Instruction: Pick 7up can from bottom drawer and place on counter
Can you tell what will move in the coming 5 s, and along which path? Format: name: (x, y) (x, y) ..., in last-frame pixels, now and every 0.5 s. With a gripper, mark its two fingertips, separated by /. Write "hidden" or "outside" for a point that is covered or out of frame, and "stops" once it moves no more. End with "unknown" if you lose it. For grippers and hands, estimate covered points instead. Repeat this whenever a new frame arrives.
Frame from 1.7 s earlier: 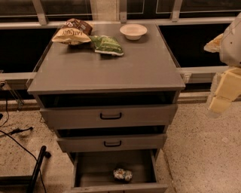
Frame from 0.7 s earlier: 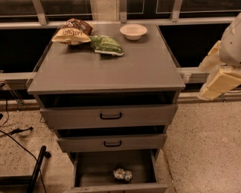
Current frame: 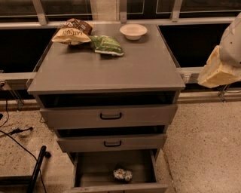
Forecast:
robot gripper: (198, 80)/(198, 83) (183, 93)/(183, 96) (165, 107)/(164, 110) (148, 120)/(147, 122) (143, 127)/(142, 130) (142, 132)/(141, 134) (140, 136)/(140, 138) (138, 139)/(137, 141) (135, 139)/(134, 142) (137, 143)/(136, 145) (140, 151)/(139, 153)

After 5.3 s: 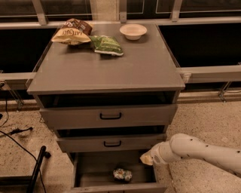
robot gripper: (141, 157)/(140, 159) (140, 157)/(140, 159) (139, 156)/(138, 158) (137, 155)/(137, 157) (137, 155)/(137, 157) (137, 155)/(137, 157) (136, 156)/(136, 158) (136, 158)/(136, 161) (137, 161)/(137, 164) (136, 165)/(136, 168) (132, 170)/(132, 173)

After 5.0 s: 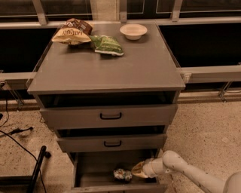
robot gripper: (132, 170)/(132, 173) (127, 171)/(127, 174) (125, 170)/(126, 173) (125, 166)/(125, 177) (129, 155)/(127, 188) (128, 156)/(125, 186) (125, 161)/(124, 182) (125, 162)/(123, 181) (124, 162)/(122, 181) stops

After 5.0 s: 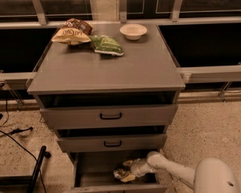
crumpled 7up can: (123, 175) (123, 175) (123, 175) (123, 175) (122, 175) (122, 175) (122, 175) (122, 172) (122, 167) (124, 166) (126, 168)
robot gripper: (123, 164)/(121, 181) (122, 164)/(120, 180) (121, 165)/(119, 179) (121, 166)/(119, 181) (121, 168)/(119, 182) (121, 168)/(119, 181) (121, 168)/(119, 181) (121, 165)/(119, 178) (121, 161)/(119, 174) (123, 158)/(121, 173) (126, 160)/(124, 176)

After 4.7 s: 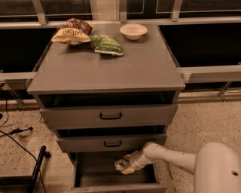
crumpled 7up can: (124, 165) (127, 170) (129, 171) (130, 169) (133, 164) (133, 161) (133, 160) (134, 153) (136, 144) (138, 132) (140, 113)
robot gripper: (124, 158)/(122, 173) (127, 162)/(125, 178) (129, 162)/(127, 179) (130, 160)/(129, 178) (132, 155)/(132, 174) (133, 152)/(133, 171) (132, 151)/(133, 171) (133, 143)/(133, 163) (135, 134)/(136, 154) (137, 121)/(138, 143) (138, 102)/(139, 125)

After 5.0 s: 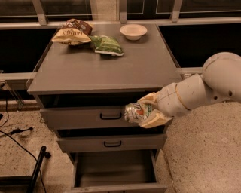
crumpled 7up can: (140, 113) (141, 105) (139, 94) (133, 78) (124, 69) (117, 65) (114, 67) (114, 69) (114, 71) stops
robot gripper: (138, 102)/(139, 125) (139, 93)/(140, 117) (137, 83)/(138, 106) (131, 67)/(132, 89) (123, 58)/(124, 80) (116, 54)/(117, 75) (113, 56)/(115, 76) (113, 60)/(114, 79) (113, 61)/(113, 80) stops

